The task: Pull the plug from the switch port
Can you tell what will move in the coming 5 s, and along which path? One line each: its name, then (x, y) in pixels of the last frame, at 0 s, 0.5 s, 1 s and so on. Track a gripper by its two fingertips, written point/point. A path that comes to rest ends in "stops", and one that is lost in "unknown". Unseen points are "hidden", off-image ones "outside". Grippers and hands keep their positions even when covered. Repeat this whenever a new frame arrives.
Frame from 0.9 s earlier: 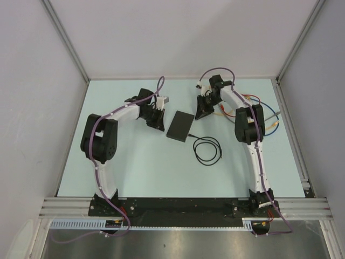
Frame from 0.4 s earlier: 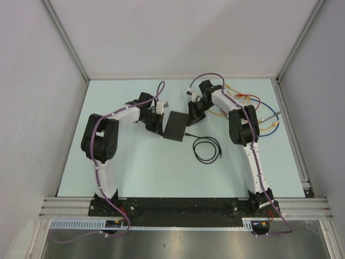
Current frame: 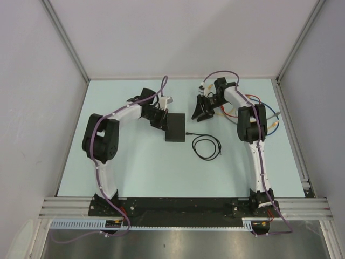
coiled black network cable: (206, 146) (206, 146) (206, 146) (206, 146) (206, 146) (206, 147) (206, 148) (210, 144) (218, 135) (222, 128) (224, 124)
robot's left gripper: (169, 131)/(169, 131) (173, 133)/(173, 133) (174, 133)/(174, 133) (174, 133)/(174, 133) (174, 133)/(174, 133) (174, 133)/(174, 133) (174, 133)/(174, 133) (176, 132)/(176, 132) (176, 131)/(176, 131) (165, 123)/(168, 124) (159, 126)/(163, 127)
robot's right gripper: (192, 119)/(197, 121) (191, 132)/(193, 132) (189, 134)/(190, 134) (187, 134)/(189, 135) (185, 133)/(187, 133) (185, 134)/(186, 134) (187, 135)/(187, 135) (191, 137)/(192, 137) (206, 116)/(206, 115) (237, 83)/(247, 80) (211, 91)/(227, 86)

